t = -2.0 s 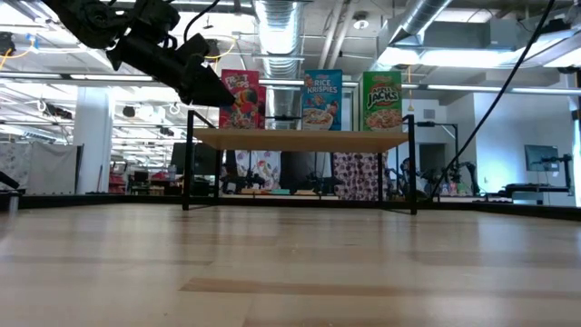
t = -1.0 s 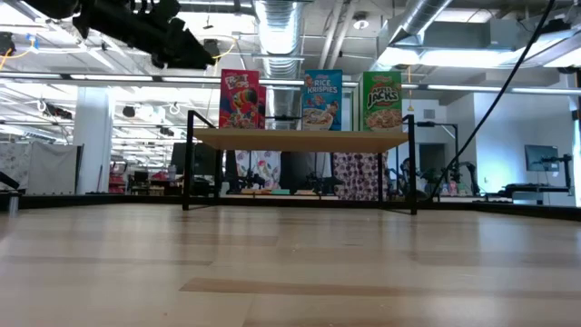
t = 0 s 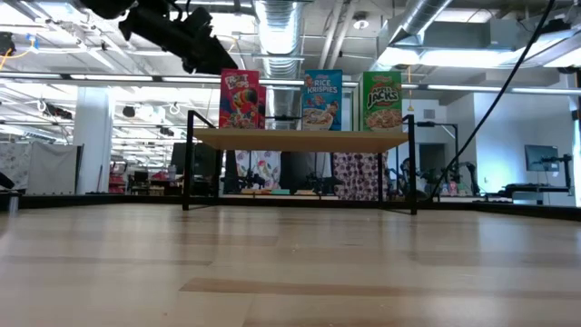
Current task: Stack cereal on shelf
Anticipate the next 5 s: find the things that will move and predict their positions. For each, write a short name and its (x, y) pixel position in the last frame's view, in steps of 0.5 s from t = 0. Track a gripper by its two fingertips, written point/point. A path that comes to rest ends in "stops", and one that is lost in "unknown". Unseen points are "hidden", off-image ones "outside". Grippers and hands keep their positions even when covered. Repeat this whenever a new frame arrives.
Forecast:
robot's left gripper: (230, 64)/(237, 59) (236, 74)/(242, 67) (236, 76)/(242, 67) (238, 80)/(243, 72) (238, 80)/(242, 73) (236, 80)/(238, 74) (232, 82)/(235, 77) (230, 84)/(234, 78) (227, 72)/(231, 66) (234, 37)/(235, 27) (234, 50)/(231, 42)

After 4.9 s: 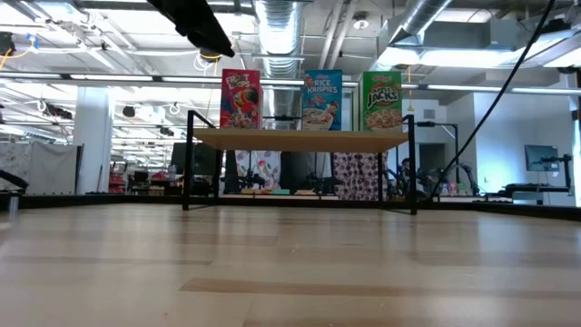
robot's left gripper: (235, 44)/(232, 35) (234, 74)/(231, 69) (238, 89)/(237, 86) (243, 100)/(244, 98) (240, 103)/(242, 102) (241, 102)/(244, 99) (261, 86)/(263, 82) (262, 94)/(266, 92) (264, 92)/(268, 89) (267, 89)/(271, 86) (254, 92)/(263, 89)

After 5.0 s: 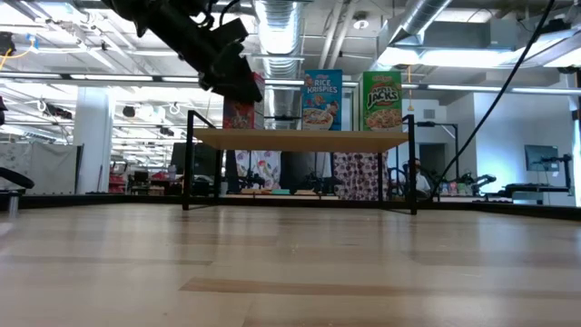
robot's left gripper: (254, 92)/(263, 89) (252, 91)/(266, 88) (249, 92)/(264, 88) (251, 70)/(261, 67) (222, 54)/(231, 57) (200, 42)/(208, 45) (193, 36)/(199, 33) (191, 38)/(197, 36) (191, 38)/(197, 36) (193, 42)/(199, 42) (191, 45)/(197, 45)
robot's right gripper: outside outside outside outside outside outside outside outside outside (256, 29)/(268, 37) (258, 63)/(269, 67)

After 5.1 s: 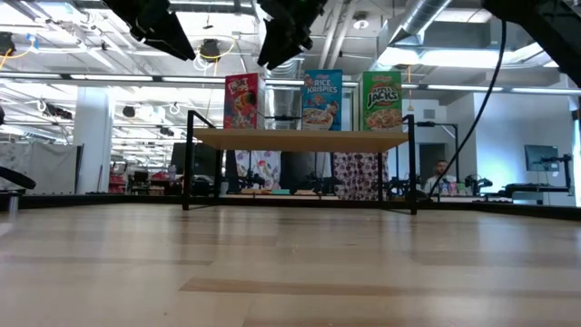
robot's left gripper: (190, 47)/(196, 47) (195, 46)/(200, 46) (213, 62)/(219, 65) (217, 78)/(221, 80) (227, 86)/(231, 89) (227, 88)/(232, 91) (228, 88)/(232, 90) (228, 90)/(231, 91) (226, 88)/(230, 90) (220, 78)/(224, 79) (215, 79)/(218, 81)
robot's right gripper: (260, 65)/(270, 69) (261, 65)/(271, 69) (265, 69)/(275, 72) (266, 70)/(276, 73) (268, 71)/(278, 74) (263, 84)/(274, 84) (261, 81)/(272, 82) (265, 84)/(276, 85) (266, 85)/(277, 85) (265, 84)/(276, 84) (271, 85)/(281, 85)

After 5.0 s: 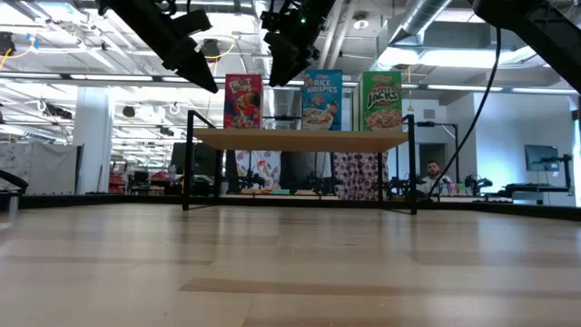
robot's left gripper: (215, 79)/(218, 81) (206, 67)/(208, 66) (183, 54)/(183, 47) (176, 40)/(167, 17) (146, 7)/outside outside outside outside outside outside outside
robot's right gripper: (271, 85)/(281, 85) (279, 71)/(288, 70) (277, 27)/(287, 33) outside/(276, 1) outside outside outside outside outside stops

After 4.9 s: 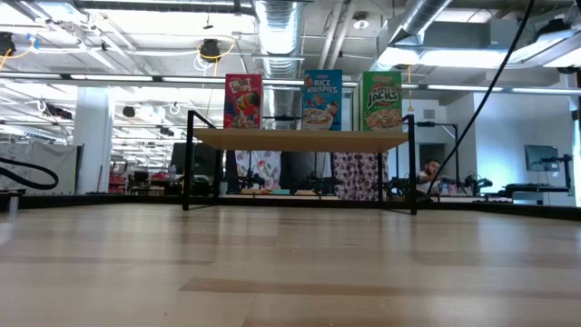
red Froot Loops box: hidden hidden hidden hidden hidden hidden (74, 18) (164, 39) (222, 60) (231, 81) (236, 90)
robot's left gripper: outside outside outside outside outside outside outside (196, 0)/outside (230, 33)/(224, 28) (239, 53)/(234, 50) (241, 61)/(237, 59)

